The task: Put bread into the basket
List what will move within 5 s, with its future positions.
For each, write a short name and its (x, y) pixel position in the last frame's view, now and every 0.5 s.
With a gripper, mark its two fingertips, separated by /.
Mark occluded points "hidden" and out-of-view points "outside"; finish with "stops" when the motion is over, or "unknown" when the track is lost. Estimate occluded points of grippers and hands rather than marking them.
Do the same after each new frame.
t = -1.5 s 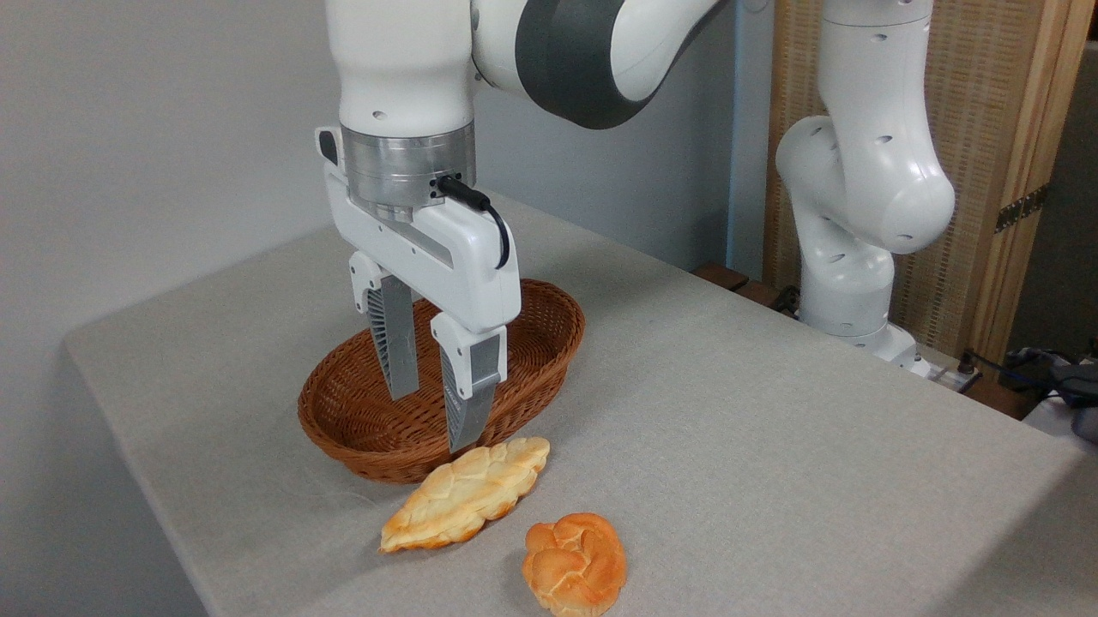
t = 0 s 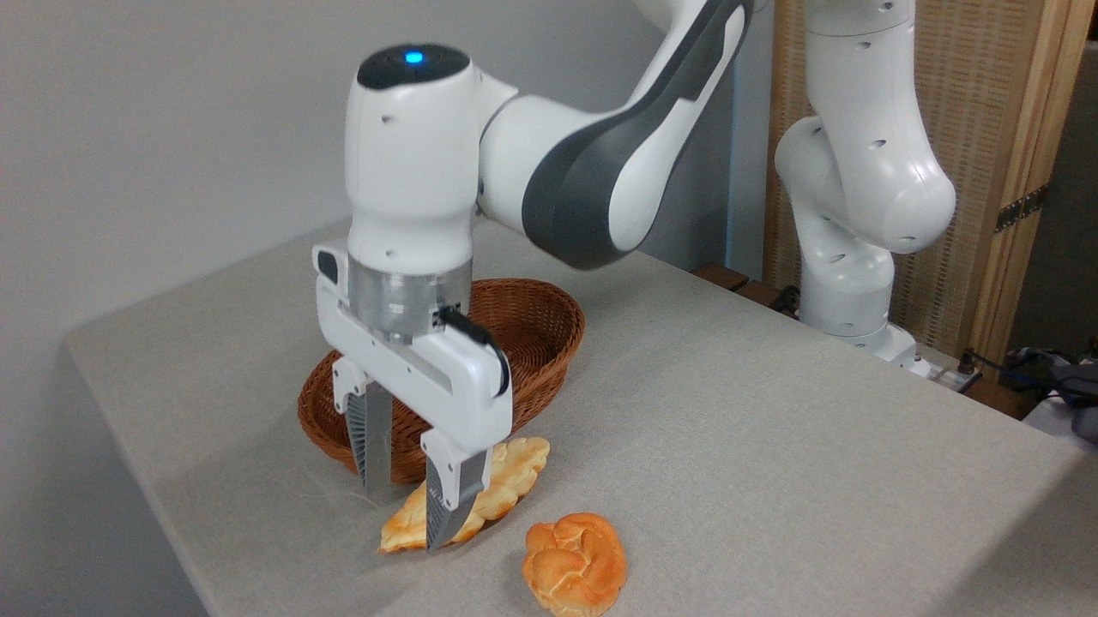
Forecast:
long braided bread: (465, 494) (465, 494) (465, 494) (465, 494) (465, 495) (464, 498) (458, 501) (449, 468) (447, 390) (444, 351) (438, 389)
robot gripper: (374, 494)/(437, 547) (381, 512)/(442, 565) (384, 517)/(441, 568) (388, 519)/(436, 567) (390, 520)/(430, 562) (391, 522)/(421, 552) (387, 514)/(411, 539) (379, 472)/(403, 497) (380, 390)/(402, 414) (379, 355)/(403, 376) (375, 351)/(415, 380)

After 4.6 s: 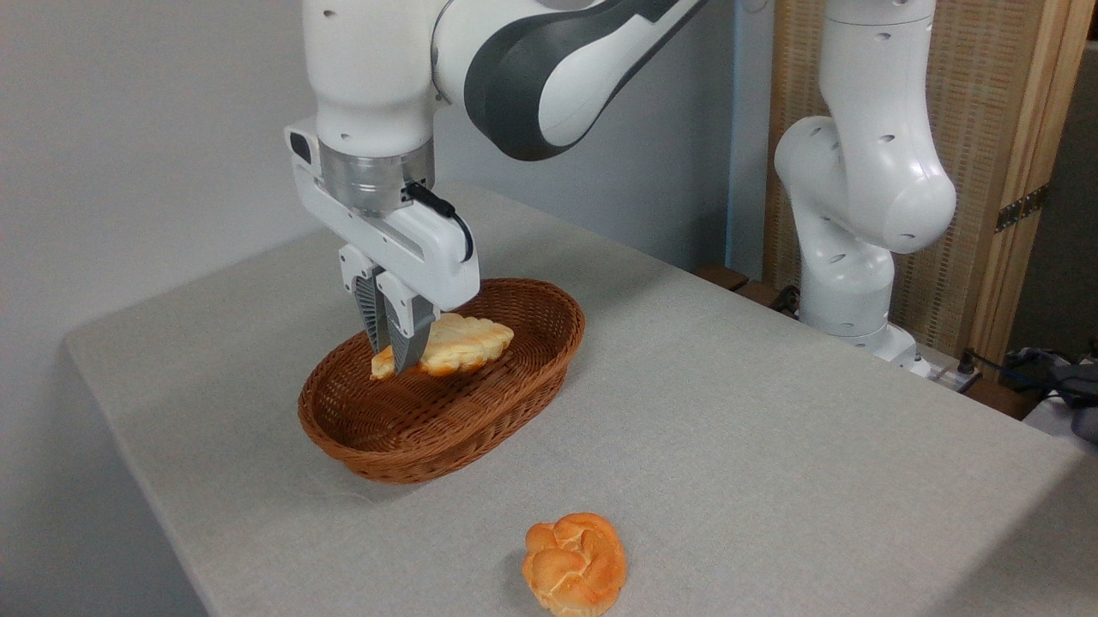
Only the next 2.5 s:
long braided bread: (443, 346) (437, 399) stops
robot gripper: (379, 351)/(403, 372) (374, 351)/(419, 382) (379, 367)/(436, 409) (384, 378)/(447, 427) stops

